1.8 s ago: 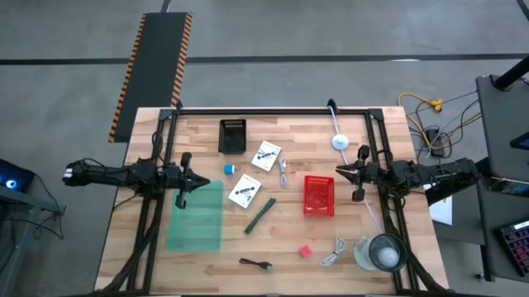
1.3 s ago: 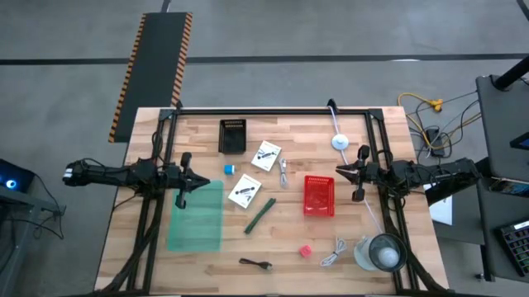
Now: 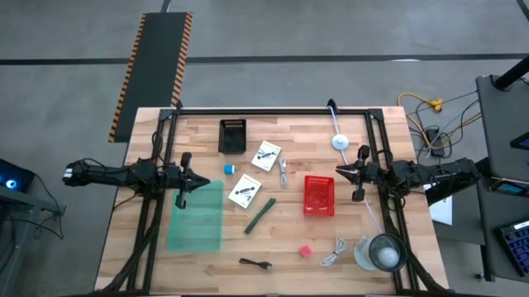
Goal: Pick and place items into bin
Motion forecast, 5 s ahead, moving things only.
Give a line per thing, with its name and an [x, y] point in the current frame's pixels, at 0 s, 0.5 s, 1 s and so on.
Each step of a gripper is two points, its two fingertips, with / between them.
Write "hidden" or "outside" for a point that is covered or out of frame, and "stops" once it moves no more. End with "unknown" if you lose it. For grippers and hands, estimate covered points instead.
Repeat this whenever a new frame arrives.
robot's left gripper: [210, 182]/[210, 182] [210, 182]/[210, 182] [209, 178]/[209, 178] [206, 161]/[206, 162] [208, 154]/[212, 165] stops
robot's right gripper: [334, 170]/[335, 168] [335, 169]/[335, 168] [338, 165]/[338, 163] [341, 162]/[341, 159] [335, 165]/[339, 152] [315, 168]/[318, 154] [301, 172]/[302, 158] [293, 196]/[292, 182] [309, 228]/[307, 214] [330, 250]/[326, 238] [335, 259]/[331, 247]

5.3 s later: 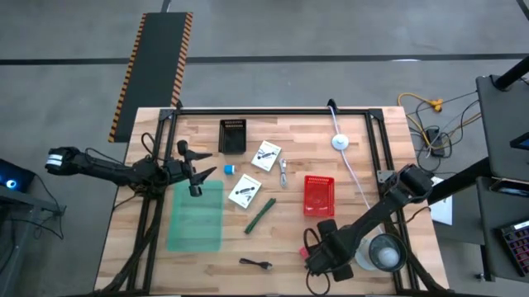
coiled white cable: hidden hidden hidden hidden hidden hidden [325, 240] [313, 226] [296, 208] [285, 183] [286, 179]
robot's left gripper: [212, 154]/[215, 165] [212, 154]/[215, 165] [212, 154]/[216, 165] [212, 154]/[216, 165] [212, 154]/[216, 165] [212, 154]/[216, 165] [212, 154]/[216, 165] [212, 154]/[216, 165] [212, 154]/[216, 165] [218, 158]/[221, 169] [227, 175]/[227, 187]
robot's right gripper: [334, 259]/[330, 247] [332, 264]/[328, 252] [331, 266]/[327, 255] [330, 264]/[327, 257] [329, 261]/[329, 260] [334, 256]/[334, 255] [327, 247]/[327, 247] [308, 230]/[307, 229] [292, 214]/[292, 214] [285, 189]/[285, 189] [285, 185]/[285, 184]

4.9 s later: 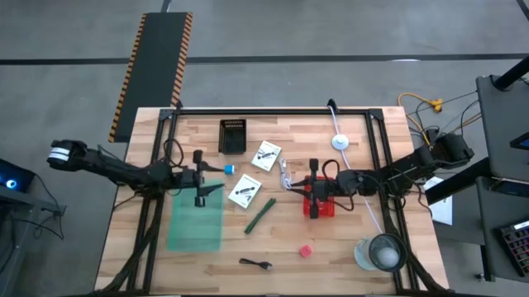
coiled white cable: [286, 181] [284, 176] [283, 176] [283, 177] [283, 177] [283, 177] [283, 177] [283, 177] [255, 177] [227, 177] [211, 177]
robot's left gripper: [225, 170]/[226, 182] [243, 178]/[242, 191] [271, 182]/[271, 194] [281, 173]/[282, 185] [284, 173]/[286, 185] [286, 175]/[288, 183] [287, 179]/[287, 180] [284, 179]/[284, 179] [266, 176]/[267, 176] [230, 181]/[230, 182] [201, 191]/[201, 191]
robot's right gripper: [286, 187]/[286, 187] [283, 179]/[283, 179] [283, 179]/[283, 179] [283, 183]/[283, 182] [282, 183]/[282, 183] [282, 183]/[282, 183] [282, 184]/[282, 183] [283, 182]/[284, 173] [287, 178]/[289, 167] stops

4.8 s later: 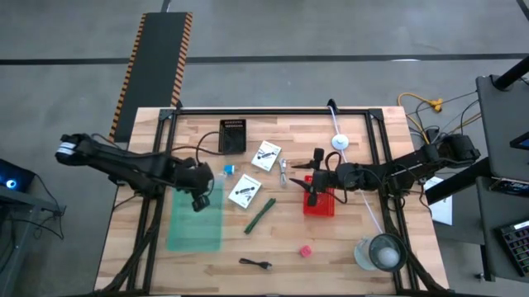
coiled white cable: [211, 177] hidden hidden hidden [198, 200] stops
robot's left gripper: [209, 187]/[209, 187] [196, 197]/[196, 197] [194, 199]/[194, 200] [196, 201]/[196, 201] [191, 196]/[192, 202] [197, 193]/[198, 201] [239, 190]/[241, 198] [267, 200]/[271, 206] [262, 221]/[266, 227] [252, 222]/[257, 228] [249, 224]/[254, 230]

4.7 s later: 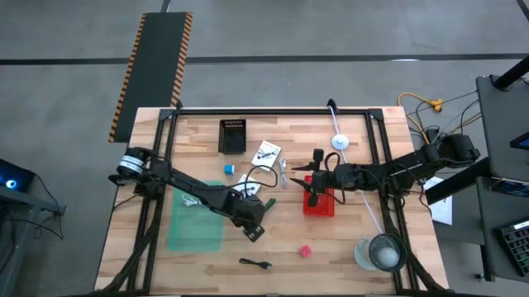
dark green cable bundle: [260, 215] [260, 215] [260, 215] [260, 215] [256, 210] [236, 199] [213, 206] [197, 211] [191, 212] [194, 217] [194, 215]
robot's left gripper: [252, 223]/[257, 229] [247, 224]/[252, 230] [248, 225]/[250, 228] [251, 227]/[251, 227] [244, 221]/[244, 222] [216, 209]/[217, 209] [192, 215]/[192, 216] [177, 214]/[177, 215] [168, 212]/[168, 213] [176, 218]/[176, 219] [177, 215]/[177, 217]

